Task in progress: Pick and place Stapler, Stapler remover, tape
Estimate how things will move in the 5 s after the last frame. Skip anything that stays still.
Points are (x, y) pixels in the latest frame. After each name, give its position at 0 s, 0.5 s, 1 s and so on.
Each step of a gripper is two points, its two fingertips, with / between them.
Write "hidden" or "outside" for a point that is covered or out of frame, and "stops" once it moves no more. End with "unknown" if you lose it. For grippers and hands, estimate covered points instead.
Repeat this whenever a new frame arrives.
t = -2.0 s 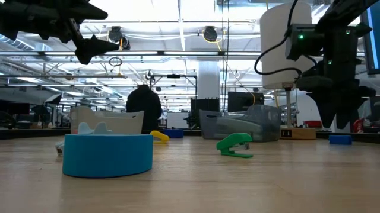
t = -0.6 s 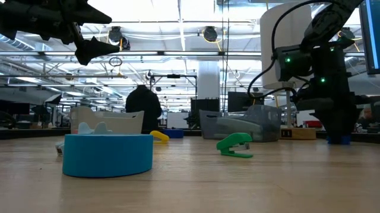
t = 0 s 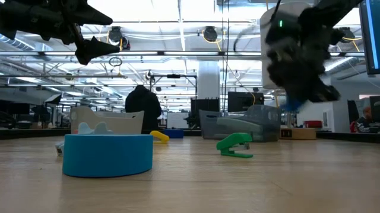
small blue stapler: (292, 105) (260, 97) (229, 89) (210, 88) (210, 98) (211, 109) (211, 112) (210, 117) stops
robot's right gripper: (285, 104)/(289, 107) (226, 49)/(227, 53) (213, 79)/(215, 81) (207, 100)/(210, 101) (210, 111)/(214, 113) (210, 112)/(213, 113) (208, 111)/(212, 112) (203, 106)/(211, 110) (207, 98)/(214, 100) (212, 105)/(218, 107) (207, 108)/(213, 110)

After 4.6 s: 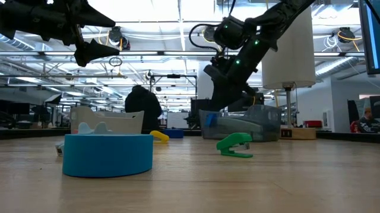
small blue stapler: (210, 120) (212, 120) (213, 120) (211, 117) (209, 111) (212, 110) (213, 111) (214, 117) (217, 134) stops
robot's left gripper: (120, 50)/(117, 24) (120, 50)/(117, 24) (121, 48)/(117, 23) (120, 50)/(120, 26) (120, 50)/(120, 26) (121, 49)/(120, 25) (121, 49)/(120, 25) (121, 49)/(120, 25) (121, 49)/(120, 25) (120, 47)/(115, 17) (141, 69)/(145, 48)
robot's right gripper: (212, 107)/(217, 108) (208, 115)/(214, 116) (210, 121)/(214, 122) (207, 118)/(211, 119) (206, 114)/(210, 115) (208, 110)/(212, 111) (209, 111)/(213, 112) (210, 111)/(215, 112) (210, 108)/(214, 109) (222, 59)/(222, 59) (259, 53)/(259, 54)

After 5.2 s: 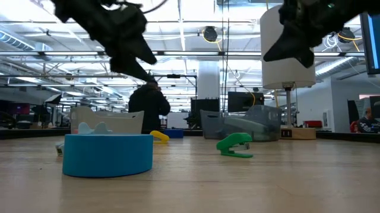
small yellow stapler: (159, 137) (159, 137) (159, 137) (159, 137) (159, 137) (159, 137) (159, 137) (159, 137) (159, 137) (159, 137) (172, 129)
robot's left gripper: (152, 79)/(158, 64) (167, 96)/(176, 87) (167, 96)/(177, 87) (169, 96)/(175, 84) (169, 95)/(175, 84) (172, 108)/(181, 98) (155, 121)/(160, 112) (156, 118)/(161, 116) (158, 132)/(162, 132) (159, 142)/(162, 145) (162, 139)/(163, 139)
robot's right gripper: (266, 59)/(266, 59) (274, 65)/(274, 65) (280, 68)/(280, 68) (285, 70)/(285, 70) (294, 57)/(294, 58) stops

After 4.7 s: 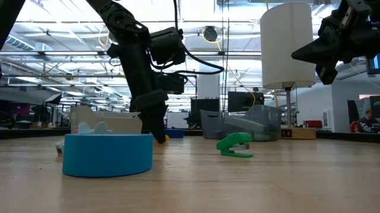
small yellow stapler: (159, 137) (180, 123) (201, 108) (216, 108) (213, 131) stops
green stapler: (235, 145) (235, 145) (235, 145) (235, 145) (235, 145) (235, 145) (235, 145) (235, 145) (234, 142) (233, 138) (231, 133)
robot's left gripper: (159, 142)/(161, 144) (192, 111)/(193, 111) (218, 71)/(220, 70) (225, 101)/(228, 101) (226, 102)/(227, 102) (204, 93)/(203, 92) (212, 85)/(211, 83) (229, 84)/(222, 80) (244, 117)/(236, 116) (241, 126)/(230, 125) (243, 145)/(240, 144)

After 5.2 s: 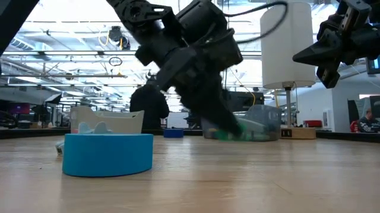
robot's left gripper: (240, 131)/(238, 131) (226, 74)/(228, 74) (228, 99)/(229, 99) (221, 113)/(223, 114) (222, 106)/(227, 107) (195, 61)/(197, 56) (87, 40)/(90, 25) outside outside outside outside

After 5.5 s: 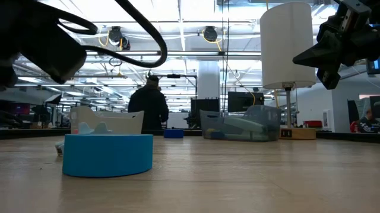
green staple remover: hidden hidden hidden hidden hidden hidden (64, 51) (199, 52) (216, 91) (222, 111) (223, 118)
robot's left gripper: outside outside outside outside outside outside (95, 50)/(95, 46) (210, 48)/(211, 46) (226, 91)/(229, 90) (221, 113)/(224, 113) (223, 114)/(227, 114)

